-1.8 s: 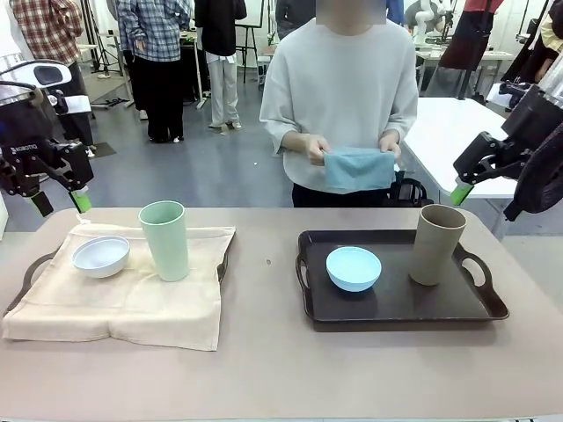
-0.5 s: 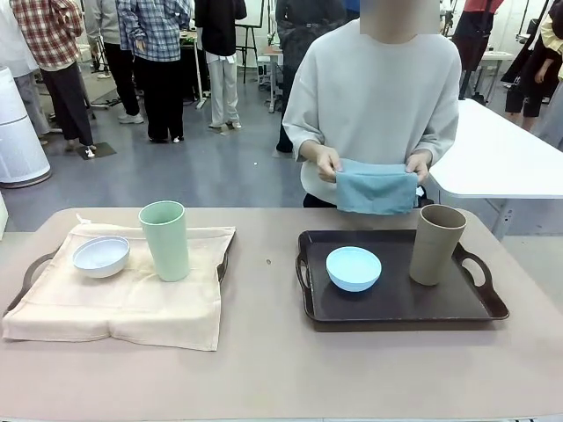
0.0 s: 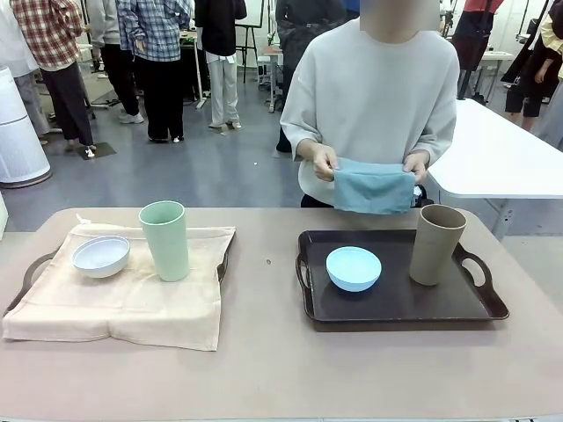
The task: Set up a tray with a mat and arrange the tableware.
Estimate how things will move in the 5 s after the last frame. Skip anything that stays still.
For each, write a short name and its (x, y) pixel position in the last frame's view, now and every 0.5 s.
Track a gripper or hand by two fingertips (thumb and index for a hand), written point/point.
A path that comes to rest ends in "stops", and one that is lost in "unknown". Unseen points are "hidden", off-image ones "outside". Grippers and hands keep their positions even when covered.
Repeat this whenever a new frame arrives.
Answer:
blue cloth mat: (374, 186) (366, 188) (354, 177) (360, 162) (360, 162) (360, 163) (361, 165) (362, 169) (360, 172) (361, 175) (365, 178)
hand on the left: (337, 167)/(334, 171) (329, 167)/(326, 172) (313, 167)/(311, 172) (315, 173)/(316, 179) (327, 157)/(327, 164) (338, 141)/(339, 148) (349, 128)/(348, 136) (352, 128)/(348, 137) (343, 133)/(345, 141) (321, 129)/(320, 140) (308, 124)/(309, 135)
hand on the right: (405, 169)/(411, 173) (396, 169)/(403, 173) (376, 146)/(385, 150) (369, 127)/(377, 131) (369, 124)/(372, 132) (369, 122)/(366, 133) (368, 121)/(360, 134) (363, 129)/(355, 136) (374, 132)/(367, 138) (411, 140)/(413, 146) (426, 150)/(431, 156)
robot's left gripper: outside outside outside outside (11, 146)/outside (124, 142)/(85, 167) (194, 177)/(147, 185) (227, 186)/(180, 195) (228, 187)/(181, 196) (238, 187)/(191, 195) (291, 183)/(244, 185)
robot's right gripper: outside outside outside outside outside outside (561, 227)/outside outside outside (560, 225)/outside (540, 220)/(554, 237)

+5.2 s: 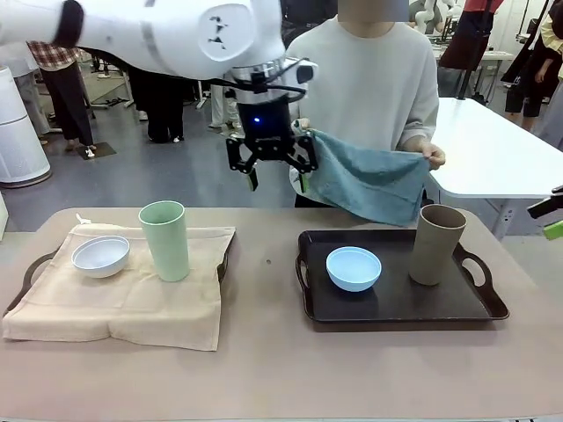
blue cloth mat: (364, 179) (349, 178) (346, 167) (346, 166) (347, 167) (354, 169) (363, 169) (367, 169) (368, 171) (366, 175) (359, 178)
hand on the left: (307, 122)/(310, 133) (316, 125)/(318, 134) (333, 120)/(336, 128) (343, 117)/(345, 125) (347, 120)/(351, 127) (369, 120)/(372, 127) (377, 124)/(379, 133) (372, 130)/(376, 138) (370, 132)/(373, 139) (366, 135)/(367, 143) (351, 141)/(353, 149)
hand on the right: (425, 154)/(428, 159) (396, 151)/(400, 156) (381, 116)/(382, 123) (380, 117)/(375, 124) (382, 119)/(377, 126) (384, 121)/(385, 130) (389, 121)/(390, 132) (381, 122)/(386, 131) (375, 124)/(380, 132) (377, 132)/(377, 138) (383, 137)/(380, 143)
robot's left gripper: (304, 191)/(258, 189) (337, 213)/(291, 206) (353, 236)/(309, 227) (360, 234)/(315, 225) (355, 229)/(312, 222) (353, 236)/(311, 229) (354, 248)/(312, 241) (355, 253)/(313, 245) (354, 257)/(312, 250) (348, 260)/(308, 252) (344, 266)/(305, 259)
robot's right gripper: (526, 215)/(540, 233) (491, 208)/(500, 225) (483, 208)/(495, 230) (479, 211)/(493, 235) (474, 216)/(488, 241) (468, 222)/(482, 246) (455, 229)/(471, 251) (446, 234)/(459, 256) (436, 236)/(448, 257) (428, 243)/(440, 264) (423, 246)/(434, 268)

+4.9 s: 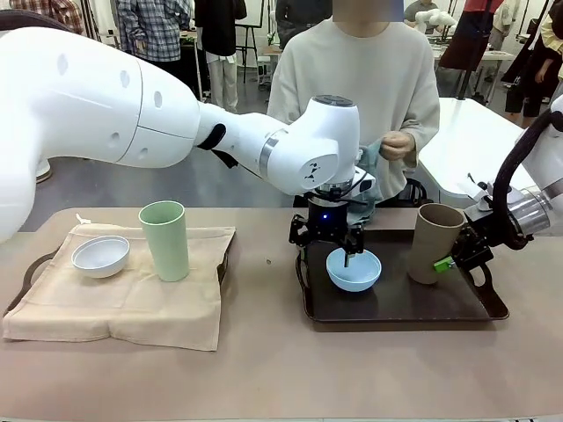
light blue bowl: (354, 269) (354, 269) (355, 264) (362, 239) (369, 214) (375, 193) (374, 189) stops
tall brown cup: (435, 244) (434, 242) (438, 237) (461, 217) (485, 198) (510, 178) (525, 169) stops
blue cloth mat: (359, 178) (357, 179) (356, 177) (362, 164) (367, 151) (369, 140) (368, 147) (379, 178) (391, 229) (403, 280) (406, 290)
hand on the left: (350, 142)/(352, 149) (356, 141)/(355, 148) (355, 136)/(353, 142) (329, 119)/(331, 124) (304, 102)/(308, 105) (283, 88)/(289, 91) (285, 97)/(292, 101) (294, 132)/(299, 137) (299, 205)/(302, 218) (304, 278)/(305, 298) (303, 258)/(300, 273)
hand on the right: (384, 137)/(381, 142) (379, 137)/(376, 143) (381, 131)/(377, 138) (410, 107)/(406, 114) (440, 83)/(434, 90) (462, 62)/(456, 70) (467, 75)/(461, 83) (484, 121)/(481, 128) (498, 197)/(507, 206) (512, 272)/(532, 283) (479, 256)/(497, 266)
robot's left gripper: (345, 264)/(305, 257) (338, 267)/(315, 264) (335, 268)/(323, 267) (331, 266)/(329, 266) (334, 260)/(332, 260) (344, 190)/(342, 190) stops
robot's right gripper: (423, 246)/(435, 268) (422, 253)/(429, 265) (421, 253)/(428, 265) (422, 256)/(426, 263) (431, 237)/(442, 256) (487, 191)/(506, 216) (503, 185)/(524, 212) stops

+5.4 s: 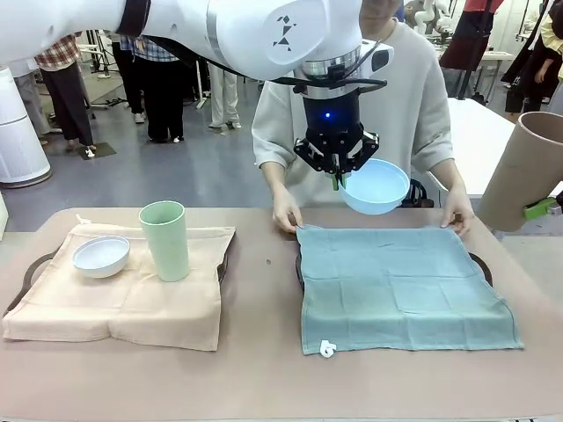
light blue bowl: (374, 186) (374, 186) (368, 197) (357, 222) (351, 238) (350, 246) (349, 257) (351, 264) stops
tall brown cup: (523, 171) (523, 171) (506, 185) (466, 213) (446, 227) (445, 233) (441, 244) (433, 249) stops
hand on the left: (301, 224)/(295, 231) (302, 196)/(298, 202) (290, 201)/(286, 210) (286, 209)/(283, 219) (289, 209)/(285, 219) (285, 210)/(280, 219) (277, 210)/(272, 220) stops
hand on the right: (442, 225)/(457, 232) (426, 195)/(431, 201) (402, 200)/(406, 209) (405, 209)/(409, 219) (405, 209)/(409, 219) (396, 210)/(400, 219) (384, 210)/(388, 220) stops
robot's left gripper: (342, 186)/(339, 186) (342, 186)/(339, 186) (340, 190)/(338, 190) (328, 228)/(326, 228) (322, 248)/(320, 248) (323, 248)/(321, 248) (324, 260)/(322, 260) (326, 264)/(325, 264) (343, 263)/(308, 263) (342, 259)/(310, 258) (335, 241)/(299, 239)
robot's right gripper: (502, 186)/(522, 213) (502, 186)/(522, 213) (496, 190)/(516, 217) (437, 226)/(453, 251) (427, 237)/(440, 260) (429, 241)/(442, 263) (426, 252)/(438, 273) (420, 257)/(431, 278) (420, 256)/(433, 281) (441, 253)/(453, 277) (486, 234)/(487, 253)

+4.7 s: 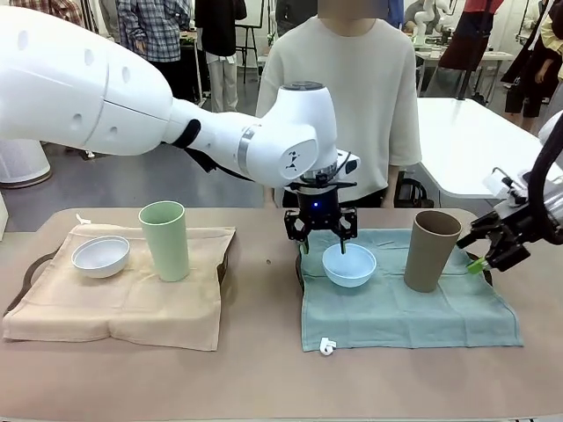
hand on the right: (382, 210)/(386, 220) (381, 210)/(386, 220) (380, 210)/(384, 220) (378, 210)/(383, 220) (376, 210)/(380, 220) (373, 208)/(378, 219) stops
robot's left gripper: (342, 252)/(308, 252) (327, 226)/(290, 223) (293, 184)/(253, 182) (260, 172)/(218, 169) (259, 172)/(218, 170) (259, 172)/(218, 169) (260, 172)/(218, 169) (221, 171)/(179, 174) (92, 178)/(45, 185) (92, 179)/(46, 187) (28, 161)/outside
robot's right gripper: (457, 248)/(467, 271) (502, 224)/(497, 241) (493, 200)/(474, 209) (480, 174)/(441, 181) (477, 181)/(436, 187) (479, 178)/(438, 184) (479, 179)/(438, 184) (497, 202)/(453, 204) outside/(521, 206) outside/(522, 205) outside

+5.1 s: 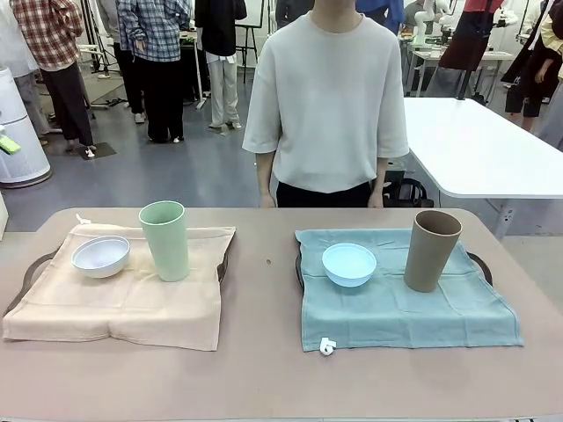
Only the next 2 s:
robot's left gripper: (15, 155)/outside outside outside stops

